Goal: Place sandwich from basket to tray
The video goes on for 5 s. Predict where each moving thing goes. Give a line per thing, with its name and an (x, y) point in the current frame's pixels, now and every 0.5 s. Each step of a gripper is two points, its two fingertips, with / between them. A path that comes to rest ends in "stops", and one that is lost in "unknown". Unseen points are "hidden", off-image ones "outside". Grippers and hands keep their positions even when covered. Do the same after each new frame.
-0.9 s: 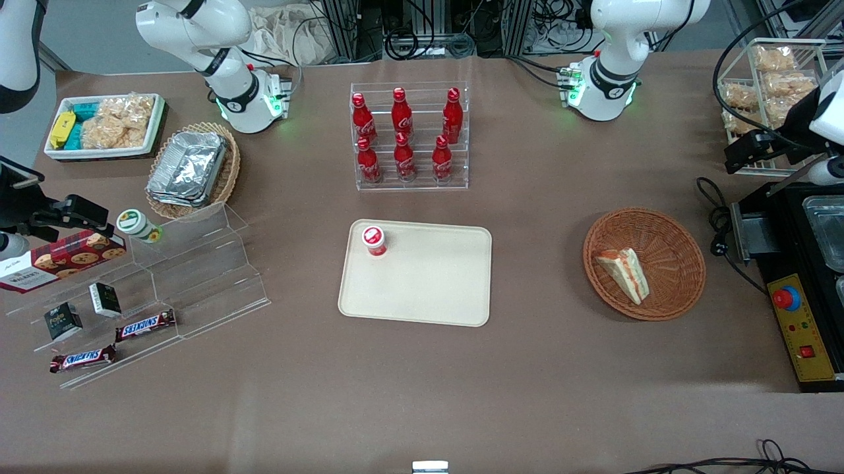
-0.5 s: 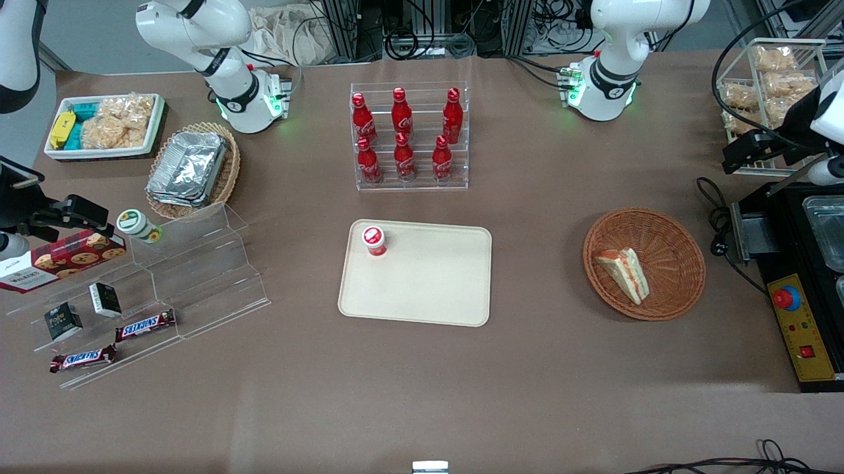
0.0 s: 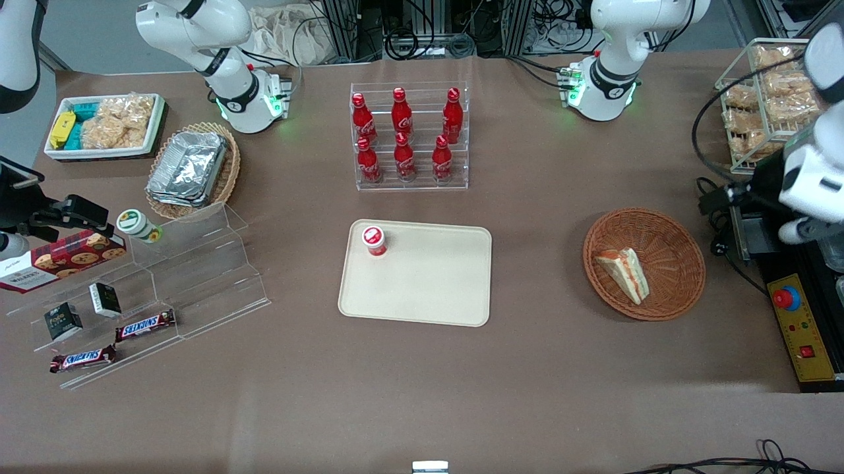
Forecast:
wrapped triangular sandwich: (624, 274) (624, 274) (624, 274) (624, 274) (629, 275) (644, 269) (635, 226) (558, 192) hidden hidden hidden
gripper: (704, 219)/(751, 206) (663, 270)/(699, 251) (622, 278)/(653, 259) (613, 275)/(642, 258) (621, 273)/(633, 265) (647, 262)/(657, 257) (633, 212)/(647, 208) (525, 175)/(540, 173) (475, 231)/(488, 230) (458, 256)/(469, 254) (459, 262)/(471, 260)

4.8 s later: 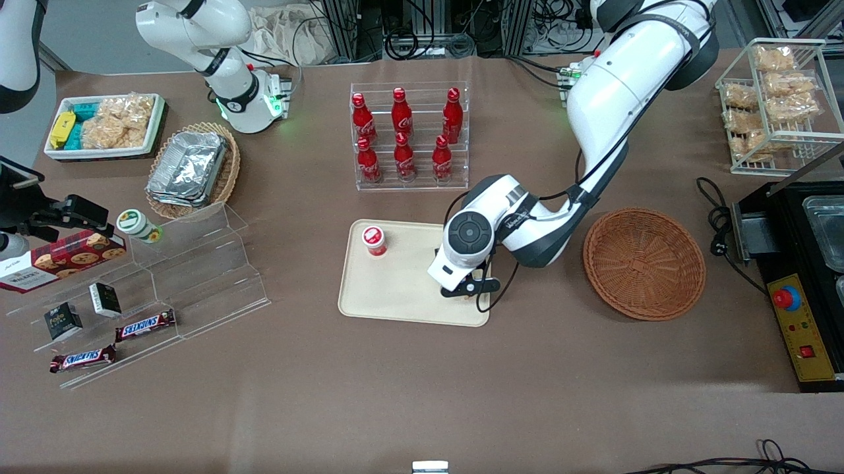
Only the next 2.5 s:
gripper: (459, 259)/(470, 258) (453, 265)/(475, 260) (455, 276)/(491, 258) (528, 278)/(565, 252) (606, 270)/(649, 249) (696, 233)/(748, 221)

